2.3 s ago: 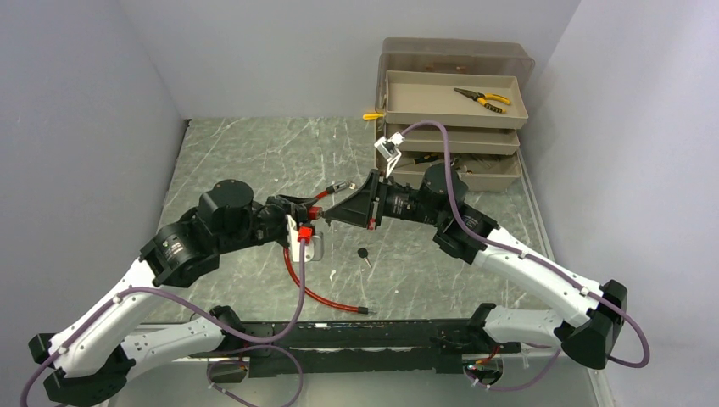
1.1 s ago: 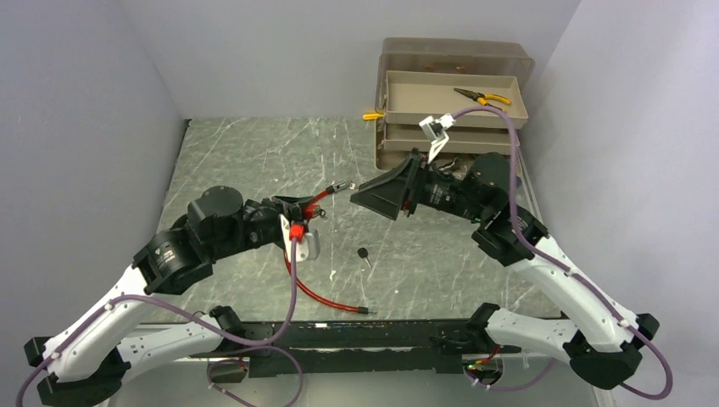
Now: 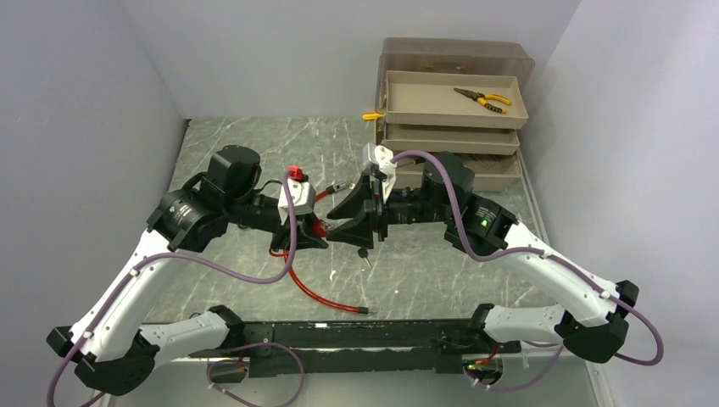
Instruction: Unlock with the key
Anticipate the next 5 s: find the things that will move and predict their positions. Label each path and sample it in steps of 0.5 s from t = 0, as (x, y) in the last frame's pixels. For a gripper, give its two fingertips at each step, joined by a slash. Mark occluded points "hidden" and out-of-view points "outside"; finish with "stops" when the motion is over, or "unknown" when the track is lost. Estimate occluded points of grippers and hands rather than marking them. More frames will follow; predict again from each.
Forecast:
red padlock with thin cable: (306, 237) (306, 238) (307, 239) (313, 239) (314, 239) (313, 238) (315, 235) (320, 233) (327, 223) (325, 209) (317, 205)
robot's left gripper: (329, 237)/(328, 245) (327, 240)/(327, 248) (326, 238)/(326, 246) (321, 223)/(322, 253) (318, 239)/(318, 240) (317, 237)/(317, 237) (316, 236)/(316, 236) (320, 230)/(320, 230) (323, 227)/(323, 230) (306, 184)/(312, 232) (311, 184)/(316, 223)
robot's right gripper: (326, 236)/(327, 217) (312, 233)/(313, 224) (312, 230)/(313, 223) (324, 233)/(325, 226) (324, 231)/(325, 224) (326, 234)/(328, 215) (318, 227)/(319, 224) (333, 223)/(334, 218) (334, 218)/(335, 213) (338, 194)/(339, 189) (327, 192)/(328, 188)

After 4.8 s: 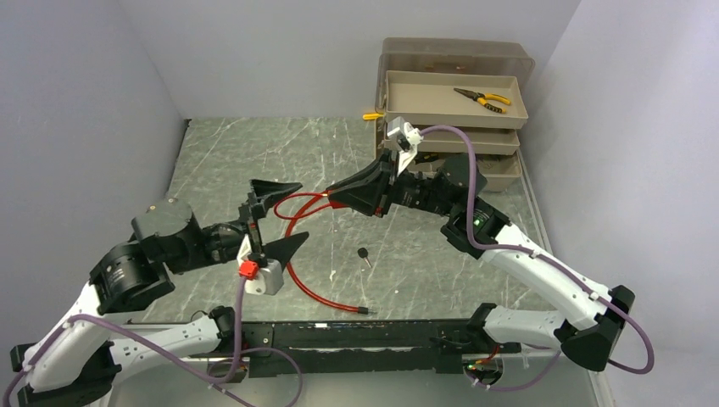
red padlock with thin cable: (317, 205) (318, 206) (325, 206) (317, 201) (322, 222) (325, 221) (326, 211) (327, 201) (330, 208) stops
robot's left gripper: (304, 186)/(310, 232) (314, 186)/(317, 200) (315, 193)/(315, 193) (282, 159)/(303, 200) (238, 119)/(274, 155) (226, 165)/(255, 186) (234, 197)/(259, 217) (238, 208)/(262, 227) (238, 210)/(262, 229) stops
robot's right gripper: (330, 191)/(331, 187) (324, 194)/(325, 190) (332, 193)/(333, 188) (340, 193)/(343, 189) (337, 209)/(340, 205) (345, 196)/(348, 193) (342, 174)/(345, 173) (341, 187)/(345, 186) (346, 210)/(355, 208) (341, 221)/(364, 212) (350, 254)/(370, 244)

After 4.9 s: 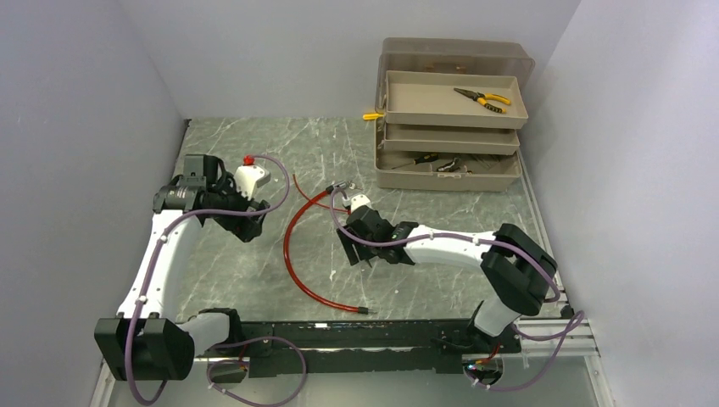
black-headed key: (364, 255) hidden hidden hidden (364, 255) (364, 255) (364, 255) hidden hidden (373, 239) (373, 239)
robot's left gripper: (236, 213)/(260, 233) (233, 209)/(258, 230) (229, 203)/(256, 225) (227, 197)/(254, 220) (238, 196)/(261, 226) (244, 202)/(266, 232) (245, 203)/(266, 233) (246, 204)/(267, 234) (248, 204)/(268, 235) (259, 212)/(278, 243) (260, 215)/(278, 245)
robot's right gripper: (349, 254)/(370, 243) (355, 261)/(371, 253) (356, 258)/(364, 253) (355, 247)/(356, 247) (344, 246)/(360, 239) (347, 254)/(360, 245) (349, 253)/(360, 247) (352, 254)/(361, 248) (348, 246)/(351, 244) (347, 218)/(354, 215) (367, 234)/(387, 231)

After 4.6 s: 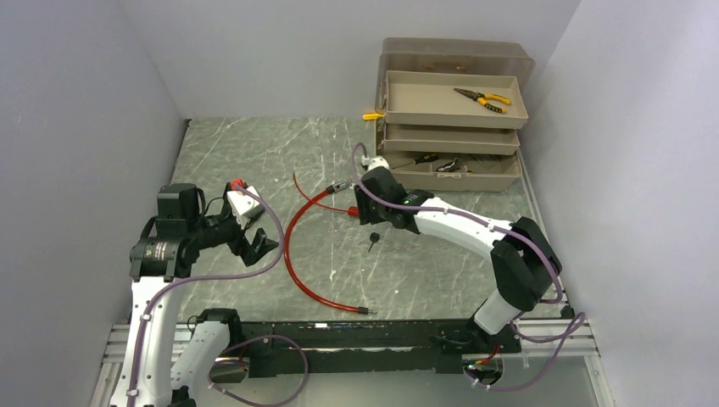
black-headed key: (373, 239) (373, 239) (373, 242) (372, 245) (372, 245) (372, 245) (372, 245) (372, 246) (373, 250) (357, 215) (331, 185)
robot's left gripper: (259, 213)/(278, 243) (260, 215)/(278, 245) (260, 213)/(278, 244) (260, 212)/(277, 243) (259, 211)/(277, 242) (260, 211)/(277, 242) (260, 212)/(278, 243) (261, 213)/(278, 245) (266, 216)/(281, 248) (288, 228)/(302, 257) (307, 192)/(326, 221)
robot's right gripper: (359, 216)/(373, 213) (366, 237)/(385, 235) (361, 235)/(376, 234) (360, 241)/(375, 237) (363, 240)/(374, 237) (364, 240)/(375, 237) (364, 244)/(377, 241) (364, 244)/(374, 241) (365, 246)/(372, 244) (350, 208)/(357, 207) (330, 179)/(337, 179)

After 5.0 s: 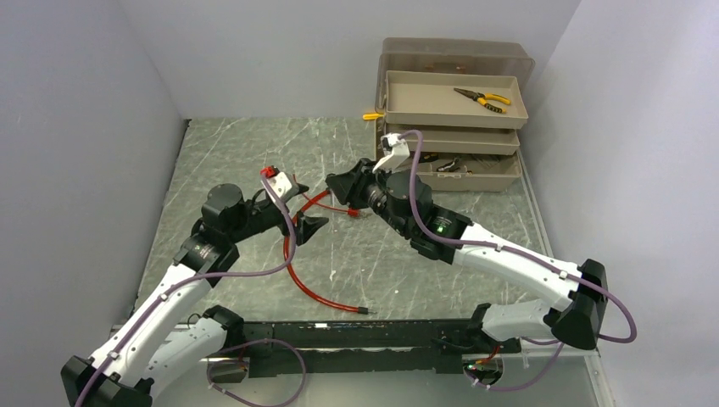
black-headed key: (328, 182) (321, 184) (314, 185) (313, 199) (317, 222) (318, 238) (318, 239) (316, 241) (325, 235) (344, 224) (354, 222)
robot's left gripper: (308, 189)/(327, 218) (312, 174)/(330, 203) (319, 184)/(323, 190) (314, 192)/(314, 192) (315, 233)/(315, 233) (316, 247)/(316, 247) (316, 247)/(316, 247) (316, 247)/(316, 247) (315, 237)/(316, 254) (272, 194)/(292, 220) (244, 198)/(268, 214)
robot's right gripper: (329, 178)/(336, 177) (320, 178)/(328, 177) (313, 180)/(321, 179) (322, 182)/(330, 180) (328, 173)/(339, 162) (337, 224)/(335, 203) (314, 245)/(312, 228) (311, 246)/(311, 234) (309, 240)/(309, 239) (351, 218)/(351, 217) (361, 220)/(362, 219)

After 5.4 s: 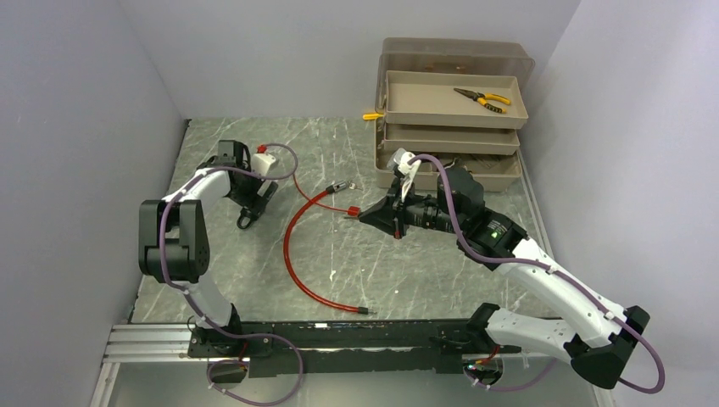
black-headed key: (353, 217) (352, 217) (352, 216) (357, 213) (368, 209) (374, 217) (380, 229) (373, 251) (362, 272) (355, 284) (348, 291)
black padlock: (248, 214) (250, 217) (254, 227) (270, 247) (302, 262) (307, 271) (308, 284) (306, 296) (304, 307) (306, 308) (310, 304)
robot's left gripper: (239, 196)/(262, 212) (247, 206)/(263, 218) (259, 220)/(269, 232) (267, 227)/(269, 247) (314, 254)/(304, 279) (327, 271)/(314, 294) (325, 281)/(316, 295) (327, 292)/(315, 307) (323, 307)/(308, 324) (324, 307)/(309, 323) (329, 304)/(315, 320)
robot's right gripper: (361, 216)/(361, 215) (358, 214)/(359, 214) (358, 215)/(358, 214) (361, 211)/(361, 211) (373, 208)/(374, 208) (382, 207)/(382, 206) (389, 227)/(390, 226) (385, 250)/(385, 249) (360, 272)/(360, 271) (359, 291)/(359, 290) (347, 292)/(347, 291)

